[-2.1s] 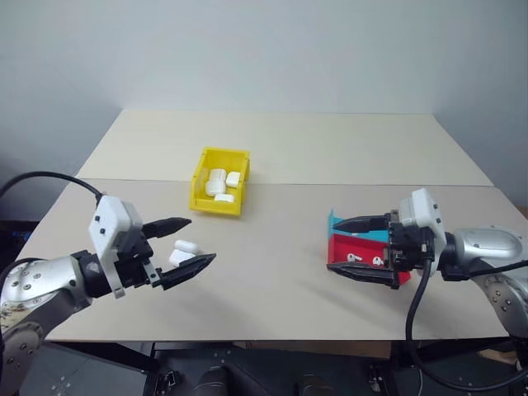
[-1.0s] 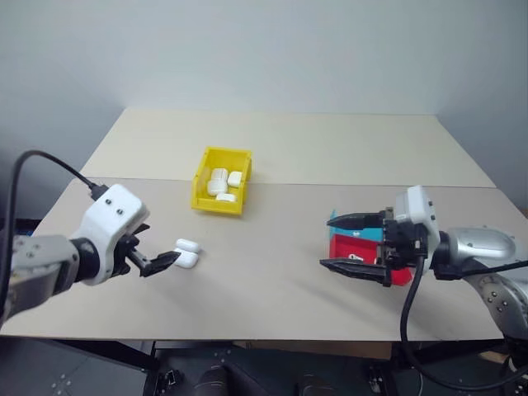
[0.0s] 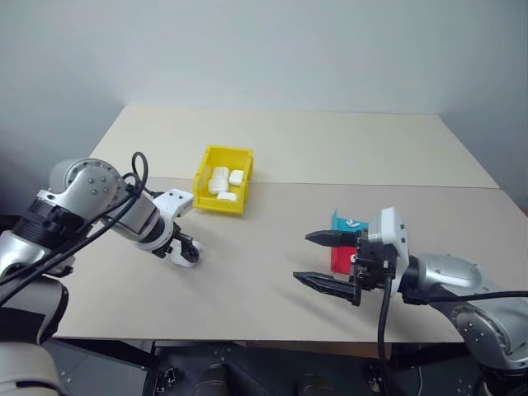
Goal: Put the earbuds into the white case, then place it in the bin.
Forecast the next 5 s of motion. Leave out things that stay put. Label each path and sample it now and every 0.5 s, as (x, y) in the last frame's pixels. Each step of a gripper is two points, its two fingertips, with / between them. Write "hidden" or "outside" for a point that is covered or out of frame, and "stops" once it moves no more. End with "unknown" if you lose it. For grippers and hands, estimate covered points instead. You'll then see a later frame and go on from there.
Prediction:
white earbud charging case: (184, 253) (185, 253) (185, 247) (194, 212) (257, 205) (288, 222) (297, 231) (297, 231) (298, 226) (298, 220) (296, 224)
white earbud: (354, 257) (354, 257) (354, 257) (354, 257) (354, 257) (354, 257) (354, 257) (353, 258) (352, 215) (330, 194) (313, 198)
left gripper: (175, 250)/(198, 258) (176, 252)/(199, 259) (175, 247)/(200, 253) (187, 208)/(213, 220) (264, 195)/(275, 223) (300, 207)/(305, 246) (308, 216)/(313, 255) (308, 217)/(314, 255) (310, 212)/(315, 250) (310, 206)/(314, 245) (308, 211)/(312, 248)
right gripper: (304, 237)/(292, 274) (304, 238)/(291, 275) (305, 238)/(292, 275) (313, 230)/(302, 268) (337, 217)/(328, 254) (352, 228)/(347, 257) (356, 247)/(354, 266) (353, 253)/(351, 265) (350, 212)/(348, 220) (327, 191)/(323, 199) (312, 194)/(306, 203)

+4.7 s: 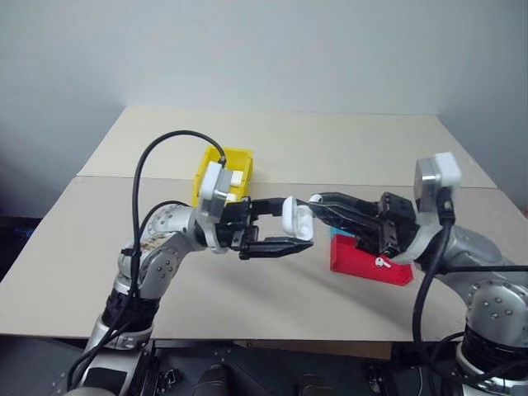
white earbud charging case: (298, 219) (295, 228) (295, 228) (296, 228) (297, 229) (295, 229) (286, 222) (283, 221) (284, 221) (282, 222) (280, 223)
white earbud: (315, 200) (312, 197) (307, 205) (302, 213) (300, 214) (300, 219) (291, 216) (287, 214) (288, 214) (286, 214) (283, 215)
left gripper: (309, 205)/(314, 243) (308, 215)/(310, 252) (308, 215)/(311, 251) (308, 215)/(311, 251) (308, 216)/(312, 252) (306, 216)/(309, 252) (297, 210)/(301, 245) (293, 208)/(299, 242) (293, 208)/(300, 242) (291, 209)/(300, 242) (287, 209)/(297, 243)
right gripper: (314, 196)/(309, 205) (310, 193)/(304, 202) (305, 200)/(300, 210) (300, 207)/(295, 218) (298, 208)/(293, 219) (302, 203)/(293, 230) (325, 177)/(311, 213) (339, 183)/(335, 210) (343, 206)/(346, 222) (344, 216)/(348, 230) (343, 219)/(348, 231)

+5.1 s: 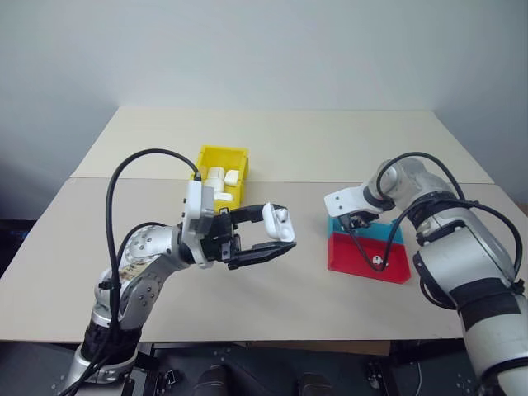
right gripper: (342, 219)/(348, 231) (342, 224)/(346, 230) (350, 213)/(352, 221) (349, 216)/(351, 225) (348, 219)/(350, 229) (347, 218)/(349, 230) (348, 216)/(350, 227) (349, 221)/(352, 230) stops

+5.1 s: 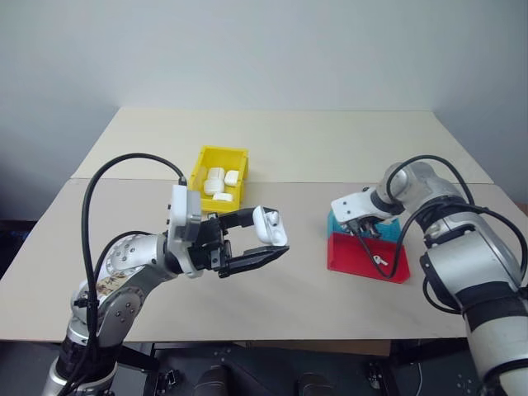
white earbud charging case: (271, 227) (271, 227) (271, 227) (270, 227) (270, 227) (269, 227) (274, 222) (285, 211) (307, 206) (308, 211) (307, 214)
white earbud: (273, 219) (273, 219) (273, 219) (273, 219) (273, 219) (272, 219) (277, 214) (289, 202) (313, 197) (313, 203) (311, 205)
white earbud: (346, 227) (346, 227) (346, 227) (345, 228) (344, 228) (344, 228) (347, 213) (358, 177) (350, 185) (323, 209) (315, 218)
left gripper: (276, 211)/(290, 247) (276, 211)/(290, 247) (276, 211)/(290, 247) (276, 211)/(289, 247) (276, 211)/(289, 248) (276, 211)/(288, 248) (281, 207)/(293, 244) (294, 195)/(305, 234) (318, 190)/(325, 232) (320, 197)/(326, 237) (317, 200)/(324, 238)
right gripper: (348, 225)/(353, 234) (345, 222)/(350, 233) (344, 222)/(349, 233) (343, 221)/(347, 233) (341, 222)/(346, 232) (341, 224)/(345, 232) (346, 209)/(348, 217) (361, 170)/(357, 180) (353, 177)/(346, 188) (325, 200)/(319, 213) (320, 203)/(317, 220)

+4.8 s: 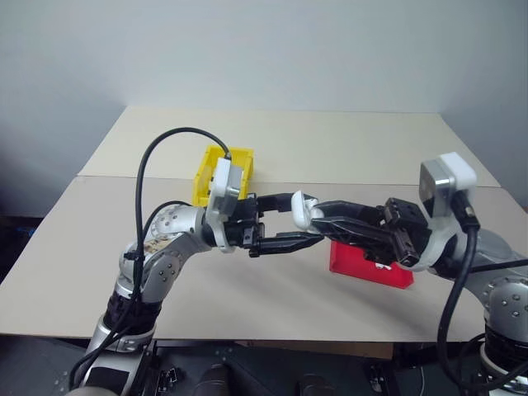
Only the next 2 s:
white earbud charging case: (307, 213) (306, 215) (309, 224) (302, 215) (233, 163)
white earbud: (316, 215) (313, 222) (314, 232) hidden hidden
left gripper: (318, 199)/(324, 238) (316, 201)/(323, 239) (316, 208)/(324, 242) (304, 201)/(314, 233) (225, 163)/(248, 168)
right gripper: (314, 206)/(310, 221) (329, 199)/(327, 219) (289, 211)/(287, 219) (301, 197)/(299, 202) (316, 196)/(314, 200)

